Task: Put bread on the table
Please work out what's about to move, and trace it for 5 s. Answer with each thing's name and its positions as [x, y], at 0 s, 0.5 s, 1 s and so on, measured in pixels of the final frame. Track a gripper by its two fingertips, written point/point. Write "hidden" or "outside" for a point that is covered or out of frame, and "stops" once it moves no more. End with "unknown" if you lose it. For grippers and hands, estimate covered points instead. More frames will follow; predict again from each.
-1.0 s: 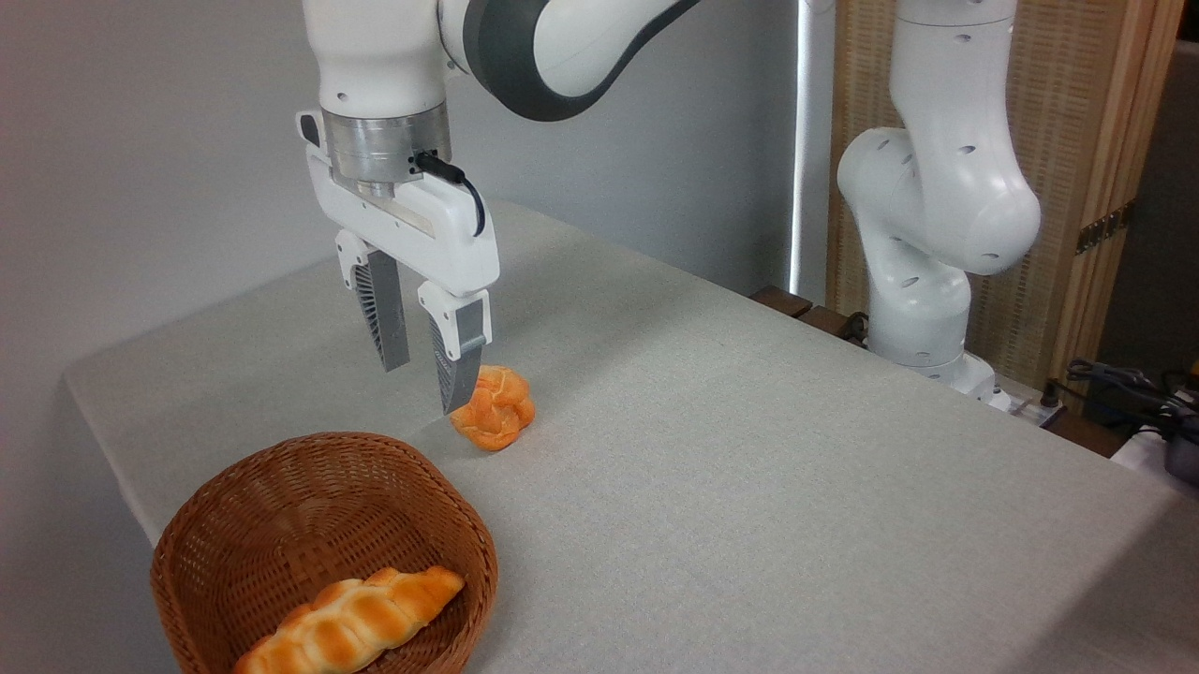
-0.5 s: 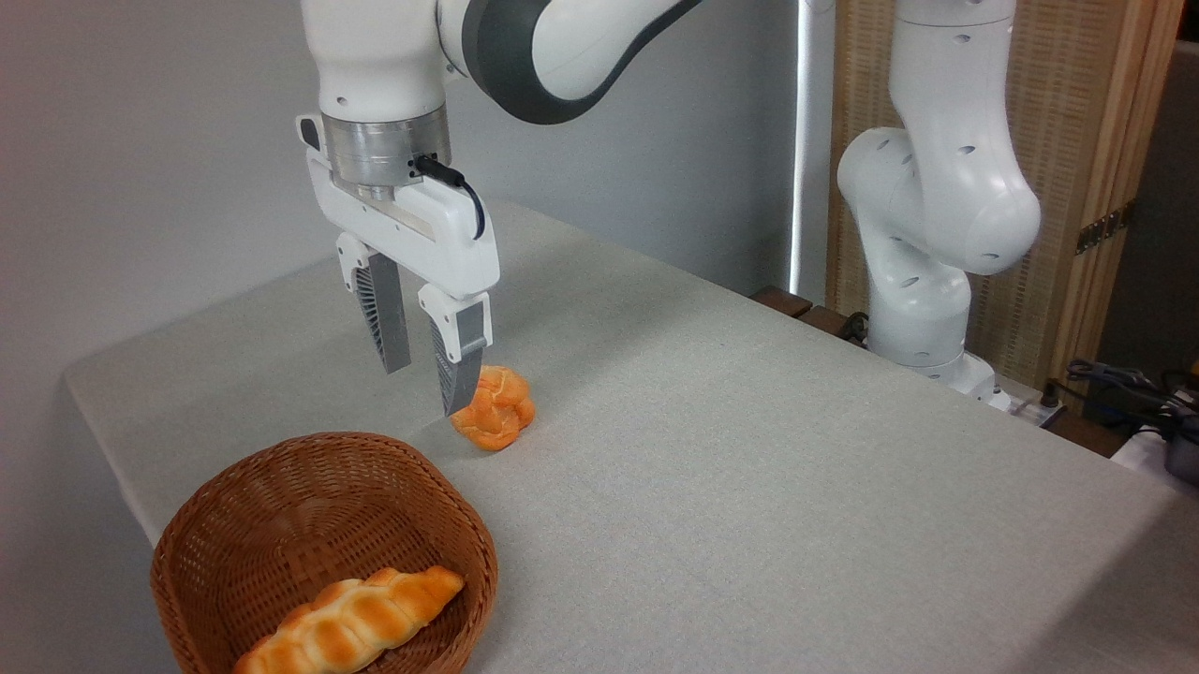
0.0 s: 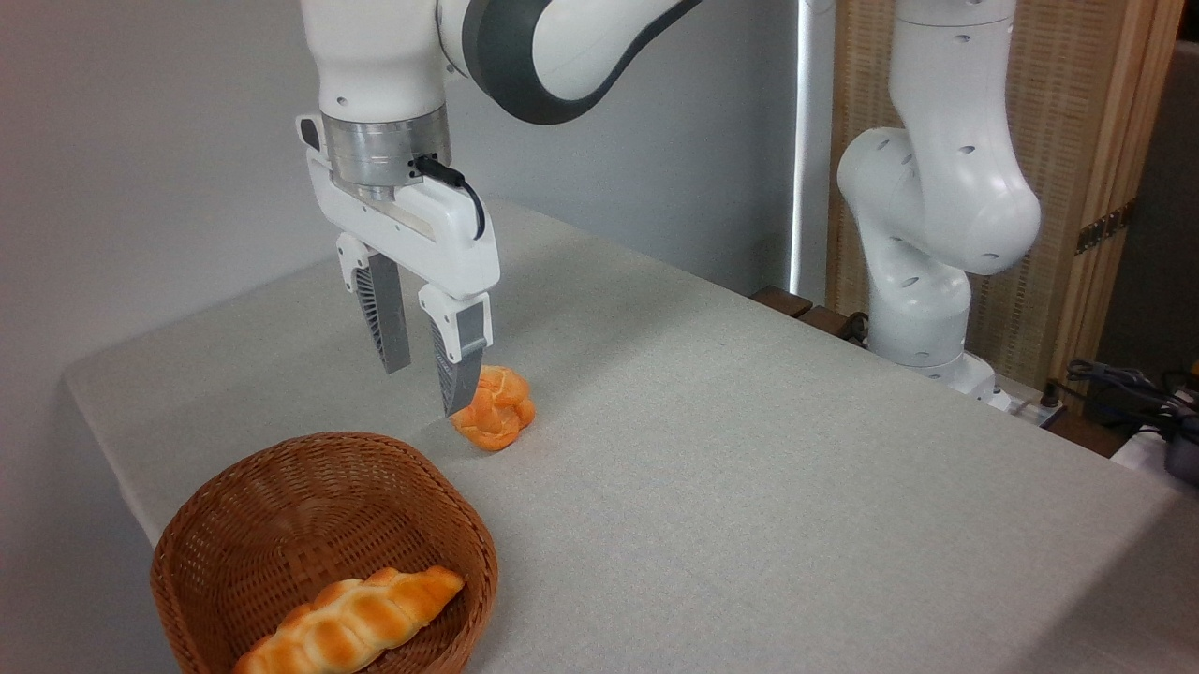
long braided bread loaf: [348, 625] [348, 625] [348, 625] [348, 625] [348, 625] [346, 623] [337, 616] [337, 615] [331, 604] [315, 578] [381, 476]
white robot gripper with grey fingers: [397, 369]/[455, 412] [375, 373]/[433, 417] [355, 452]/[421, 499] [335, 532]/[408, 580] [320, 571]/[388, 622] [306, 601]/[369, 653] [306, 596]/[359, 644] [309, 596]/[354, 641] [303, 583]/[344, 626] [288, 550]/[328, 590] [353, 453]/[393, 487]

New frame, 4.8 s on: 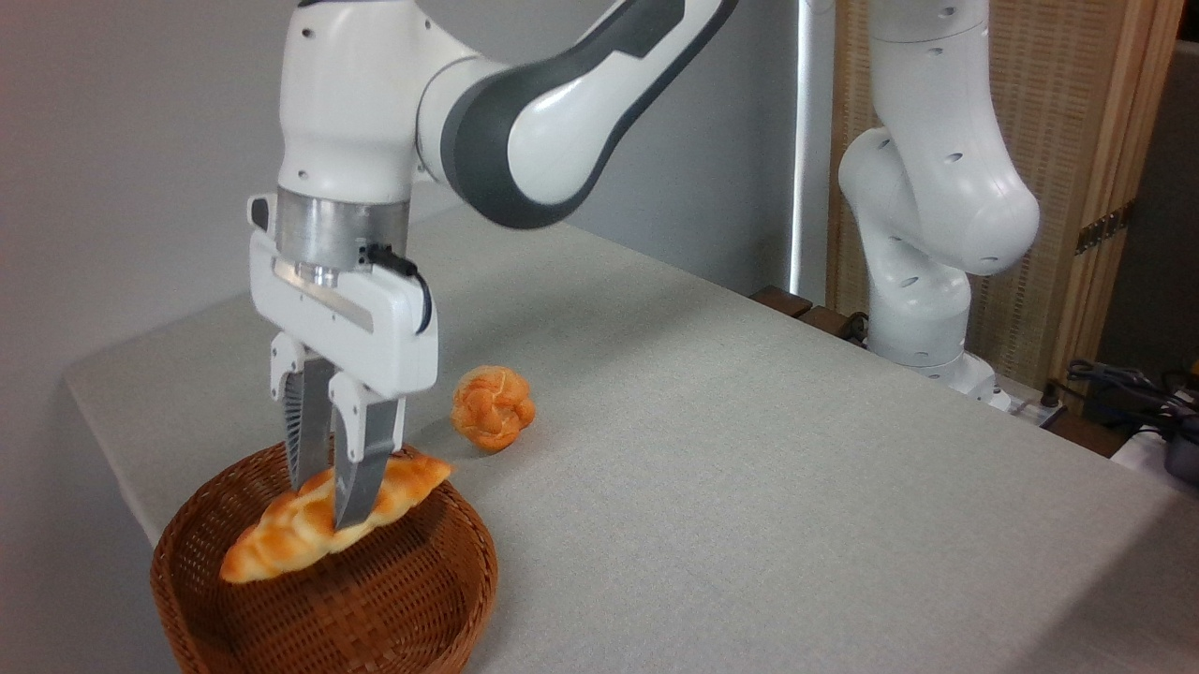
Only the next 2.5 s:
long braided bread loaf: [333, 517] [453, 416] [494, 410] [528, 410] [536, 428] [544, 446]
white robot gripper with grey fingers: [307, 492]/[345, 528] [422, 395]/[465, 425] [461, 393]/[508, 423] [487, 389]/[538, 419] [459, 374]/[513, 410] [431, 360]/[488, 401]

